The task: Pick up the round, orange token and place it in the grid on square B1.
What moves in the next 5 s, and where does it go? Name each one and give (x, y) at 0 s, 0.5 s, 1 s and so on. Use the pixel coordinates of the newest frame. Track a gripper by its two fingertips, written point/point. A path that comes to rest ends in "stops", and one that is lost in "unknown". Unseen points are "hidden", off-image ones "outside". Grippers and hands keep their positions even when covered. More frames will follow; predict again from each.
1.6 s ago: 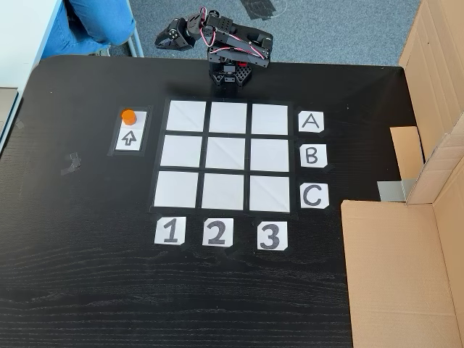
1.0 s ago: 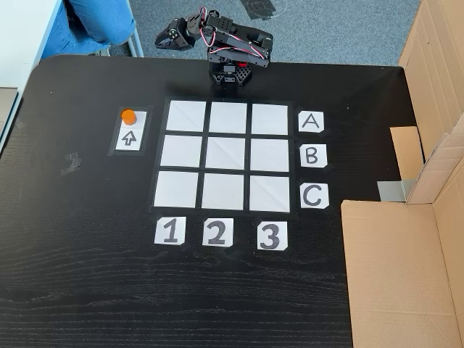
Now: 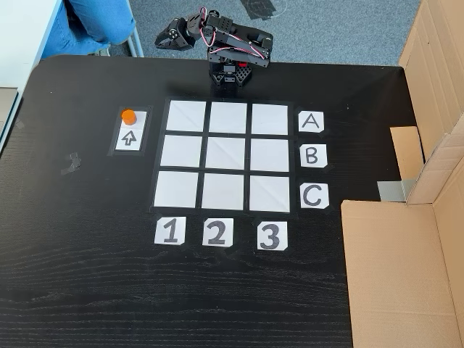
round orange token: (128, 117) (128, 117) (128, 117) (128, 117) (128, 117) (128, 117) (128, 117) (128, 117) (128, 117) (128, 116) (123, 106)
gripper: (156, 46)/(156, 46) (153, 38)/(153, 38) (134, 31)/(137, 16) (127, 41)/(127, 17) (133, 69)/(129, 45) (135, 87)/(127, 64) (137, 100)/(126, 78) (142, 109)/(130, 87) (140, 114)/(128, 91) (139, 118)/(136, 112) (130, 110)/(128, 104)

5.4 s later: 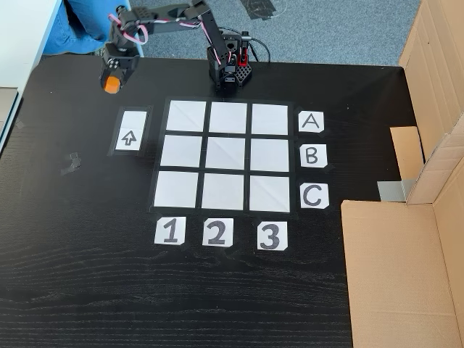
round orange token: (112, 85) (131, 100) (151, 115) (171, 130) (173, 137) (174, 144) stops
gripper: (121, 89)/(118, 83) (140, 99)/(134, 94) (167, 117)/(161, 112) (180, 130)/(174, 126) (185, 139)/(179, 135) (184, 144)/(178, 139) (188, 139)/(162, 120) (157, 104)/(137, 81) (141, 44)/(142, 38) (159, 50)/(159, 50) (160, 48)/(160, 48)

